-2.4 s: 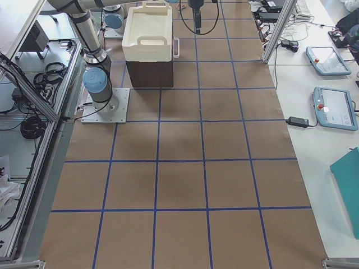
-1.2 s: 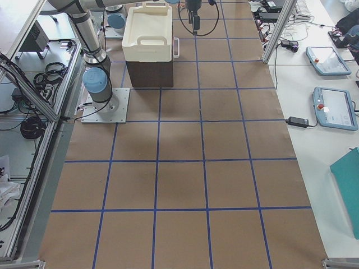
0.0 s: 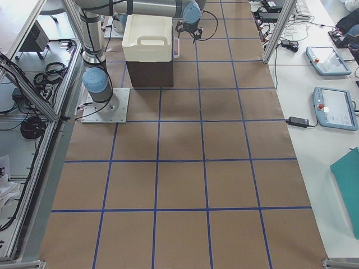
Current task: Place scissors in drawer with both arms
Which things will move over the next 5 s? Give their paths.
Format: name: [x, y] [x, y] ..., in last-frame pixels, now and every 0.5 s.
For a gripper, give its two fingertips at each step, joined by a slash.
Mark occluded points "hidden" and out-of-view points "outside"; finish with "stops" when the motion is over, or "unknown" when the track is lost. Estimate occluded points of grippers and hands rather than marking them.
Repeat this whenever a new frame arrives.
wooden drawer with white handle: [160, 50] [160, 50] [160, 50] [160, 50] [160, 50] [160, 50] [161, 50] [164, 50] [168, 49] [173, 50] [178, 50]
robot's left gripper: outside outside outside [186, 2]/[176, 3] [186, 7]/[176, 6] [188, 8]/[178, 7] [186, 9]/[176, 8] [184, 11]/[174, 9] [184, 12]/[175, 11] [183, 13]/[178, 12] [183, 12]/[179, 12]
robot's right gripper: [179, 38]/[193, 43] [177, 44]/[191, 47] [177, 46]/[190, 49] [177, 47]/[190, 51] [176, 49]/[189, 53] [176, 51]/[188, 55] [177, 51]/[189, 55] [180, 50]/[191, 53] [185, 50]/[195, 52] [190, 49]/[200, 52] [196, 49]/[205, 51]

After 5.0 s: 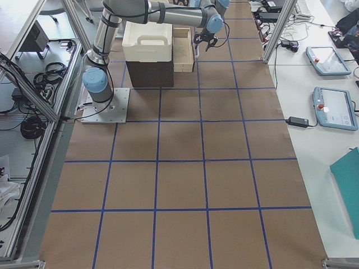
orange-handled scissors: hidden hidden hidden hidden hidden hidden hidden [194, 17] [193, 20] [191, 25] [190, 31]
wooden drawer with white handle: [178, 50] [181, 50] [184, 50] [186, 50] stops
robot's left gripper: [183, 12]/[179, 12] [185, 7]/[181, 7] [188, 1]/[184, 1] outside outside outside outside [197, 1]/[192, 1] [194, 16]/[189, 16] [191, 23]/[185, 24] [192, 31]/[186, 32]
robot's right gripper: [195, 49]/[205, 51] [199, 49]/[209, 51] [202, 49]/[212, 51] [205, 49]/[215, 51] [207, 50]/[218, 52] [208, 45]/[221, 48] [208, 35]/[222, 40] [200, 27]/[212, 35] [192, 26]/[198, 37] [195, 22]/[197, 33] [197, 22]/[197, 33]

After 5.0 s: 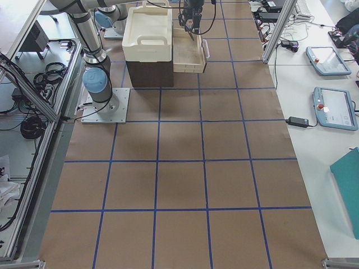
orange-handled scissors: [190, 31] [190, 34] [191, 37] [190, 40] [189, 44] [187, 47] [186, 49] stops
robot's left gripper: [192, 31]/[186, 32] [193, 35]/[187, 35] [193, 37]/[188, 38] [193, 40]/[187, 40] [191, 44]/[186, 44] [191, 47]/[185, 47] [189, 49]/[184, 49] [191, 48]/[182, 48] [197, 38]/[183, 38] [201, 16]/[187, 18] outside

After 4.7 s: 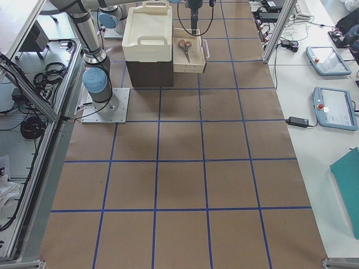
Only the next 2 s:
robot's left gripper: [201, 6]/[188, 9] outside outside outside outside

